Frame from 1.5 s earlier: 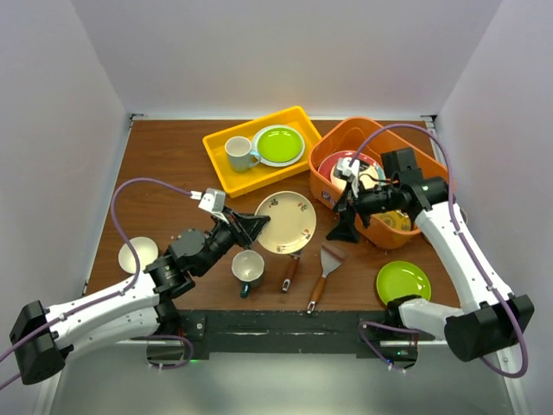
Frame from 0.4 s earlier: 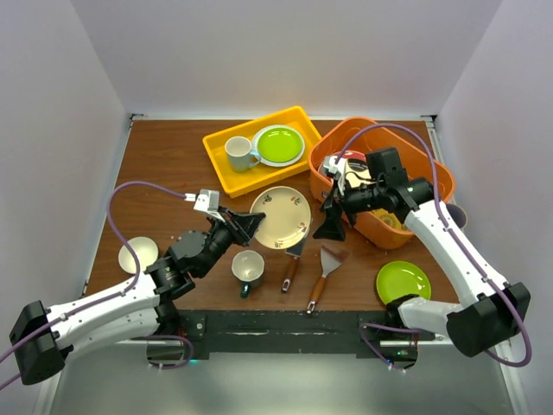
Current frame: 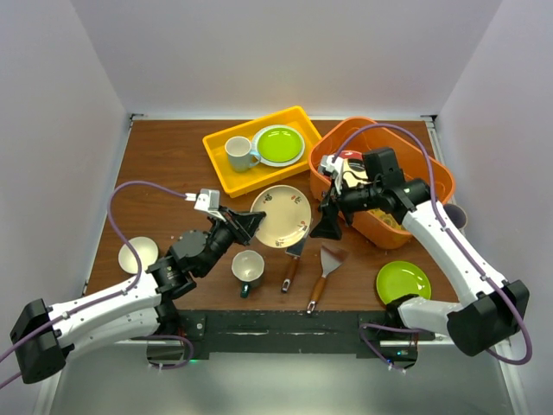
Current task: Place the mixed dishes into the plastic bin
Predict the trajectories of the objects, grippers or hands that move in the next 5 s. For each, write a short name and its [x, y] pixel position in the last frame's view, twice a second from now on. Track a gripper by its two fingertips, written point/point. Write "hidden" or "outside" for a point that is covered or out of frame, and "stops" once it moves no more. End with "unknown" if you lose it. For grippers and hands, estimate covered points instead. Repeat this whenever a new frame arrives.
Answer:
cream floral plate: [281, 216] [281, 216] [281, 215] [282, 214] [286, 214] [290, 208] [331, 176] [352, 160] [366, 152] [359, 163] [353, 173]
robot's left gripper: [262, 211]/[263, 211] [263, 211]/[264, 211] [263, 211]/[264, 211] [263, 210]/[264, 210] [267, 210]/[268, 210] [269, 207]/[274, 209] [254, 197]/[279, 210] [222, 191]/[253, 210] [204, 200]/[236, 217] stops
robot's right gripper: [310, 234]/[317, 211] [307, 233]/[315, 210] [307, 232]/[315, 210] [305, 233]/[315, 211] [299, 221]/[308, 204] [305, 211]/[305, 211] [345, 182]/[346, 181] [371, 164]/[372, 164] [378, 162]/[379, 162] [369, 177]/[370, 178] [363, 182]/[365, 183]

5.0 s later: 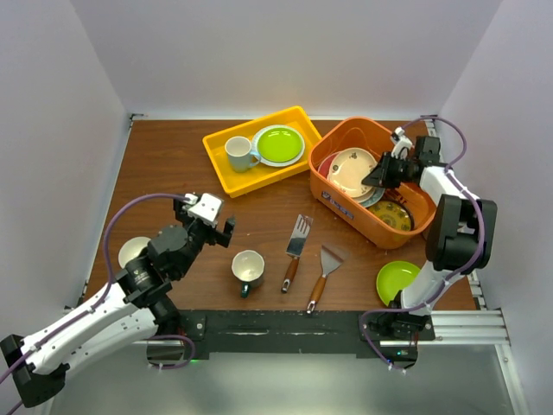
robot's right gripper: [363, 182]/[364, 183] [363, 181]/[376, 183] [370, 173]/[394, 166] [363, 188]/[386, 174] [360, 191]/[382, 174] [359, 195]/[380, 177] [368, 202]/[387, 180] [368, 229]/[374, 197] [340, 268]/[322, 238] [356, 287]/[330, 266] [374, 299]/[349, 285]

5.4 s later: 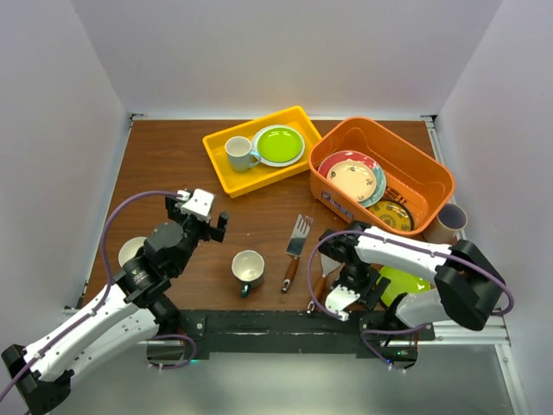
lime green plate: [404, 284] [404, 284] [402, 284] [399, 283] [378, 283] [347, 283] [329, 263] [321, 225] [329, 179] [341, 157] [352, 152]
robot's right gripper: [381, 294]/[359, 284] [384, 288]/[369, 281] [387, 283]/[378, 279] [383, 280]/[383, 279] [359, 271]/[358, 271] [338, 262]/[337, 261] [331, 239]/[330, 238] [331, 203]/[331, 202] [356, 163]/[356, 163] [367, 155]/[367, 155] [376, 156]/[377, 156]

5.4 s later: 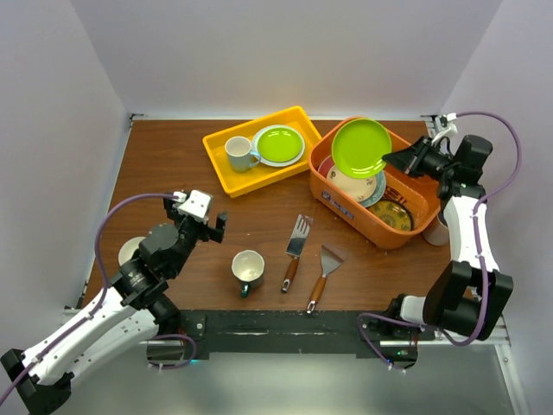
lime green plate: [361, 149] [365, 151] [366, 153] [366, 155] [368, 156] [371, 157] [360, 172] [357, 177] [353, 181] stops
robot's right gripper: [384, 157]/[385, 157] [388, 160]/[388, 160] [388, 164]/[388, 164] [387, 166]/[388, 166] [388, 168]/[389, 168] [390, 168]/[391, 169] [383, 180]/[384, 180] [377, 187]/[378, 188] [375, 179]/[387, 187] [377, 167]/[397, 171] [370, 172]/[390, 165]

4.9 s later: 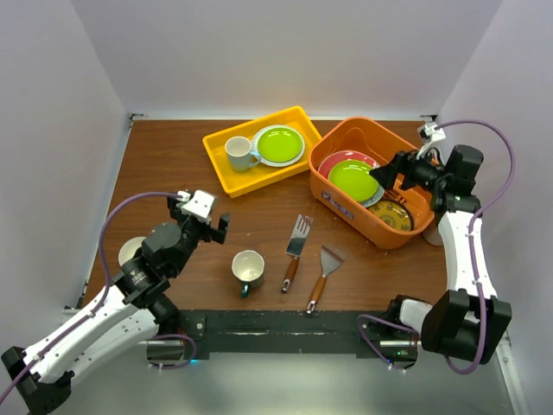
robot's left gripper: [196, 196]/[229, 211] [197, 196]/[229, 211] [198, 197]/[230, 212] [207, 202]/[238, 217] [220, 214]/[247, 227] [225, 222]/[250, 233] [226, 230]/[252, 238] [226, 230]/[253, 239] [231, 223]/[256, 238] [238, 242]/[252, 253] [241, 255]/[245, 258]
robot's right gripper: [371, 171]/[390, 165] [365, 180]/[382, 167] [362, 188]/[377, 170] [362, 190]/[376, 172] [362, 191]/[376, 173] [361, 193]/[375, 173] [361, 194]/[374, 174] [361, 195]/[374, 174] [360, 199]/[374, 179] stops

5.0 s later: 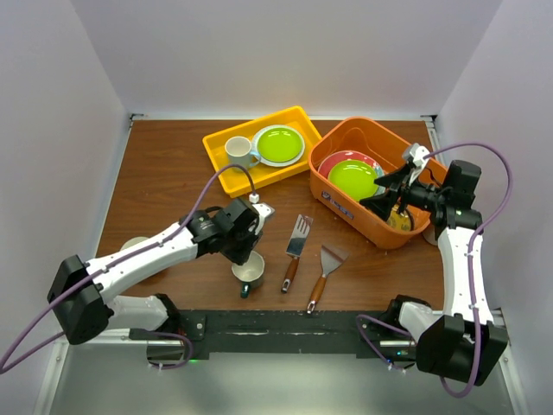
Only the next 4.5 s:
dark green mug with cream interior: [248, 269] [250, 264] [251, 252] [251, 235] [252, 227] [256, 223] [259, 218] [264, 213] [269, 205] [272, 200]
robot's left gripper: [241, 255]/[247, 259] [243, 256]/[244, 256] [242, 237]/[243, 237] [236, 229]/[237, 229] [235, 225]/[236, 225] [240, 222]/[241, 222] [243, 221]/[243, 220] [246, 216]/[247, 216] [254, 206]/[255, 206] [260, 204]/[260, 204]
robot's right gripper: [360, 200]/[374, 181] [361, 200]/[374, 180] [349, 197]/[362, 174] [330, 206]/[341, 179] [314, 215]/[323, 188] [300, 219]/[310, 193] [293, 218]/[304, 192] [286, 221]/[297, 193] [286, 216]/[298, 188] [273, 196]/[289, 175]

